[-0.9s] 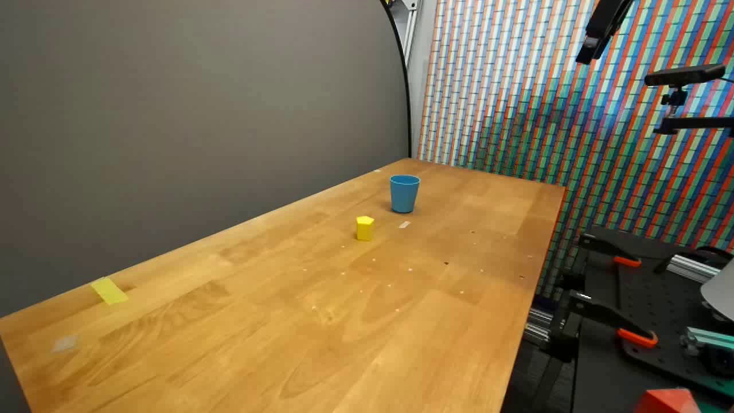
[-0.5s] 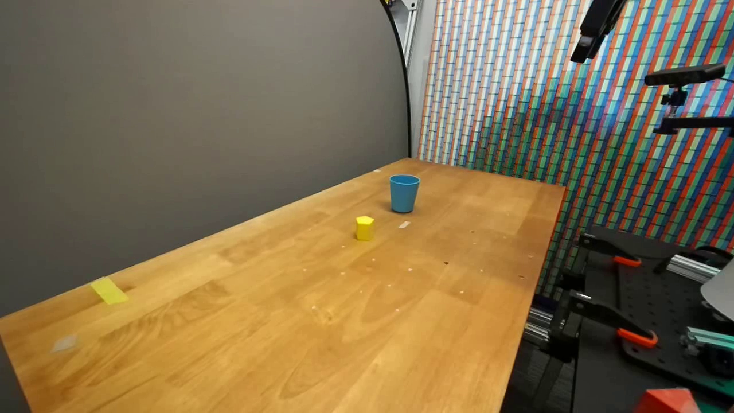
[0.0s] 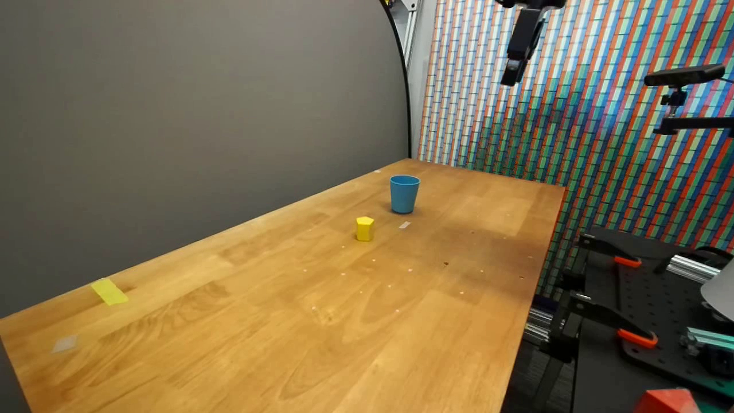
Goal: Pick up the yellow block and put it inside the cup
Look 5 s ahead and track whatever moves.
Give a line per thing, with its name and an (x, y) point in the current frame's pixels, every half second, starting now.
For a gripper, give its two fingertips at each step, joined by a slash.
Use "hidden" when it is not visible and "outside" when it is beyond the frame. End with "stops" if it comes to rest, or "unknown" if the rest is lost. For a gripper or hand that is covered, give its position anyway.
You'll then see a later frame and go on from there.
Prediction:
yellow block: (365, 228) (365, 228) (365, 228) (365, 228) (365, 228) (365, 228) (366, 213) (368, 184) (369, 158) hidden hidden
gripper: (513, 81)/(507, 86) (443, 127)/(438, 130) (383, 175)/(374, 187) (353, 202)/(341, 218) (366, 206)/(352, 221) (369, 214)/(353, 227) (373, 226)/(360, 237) (375, 219)/(366, 225) (383, 156)/(372, 160) (405, 157)/(394, 161) (414, 174)/(402, 178)

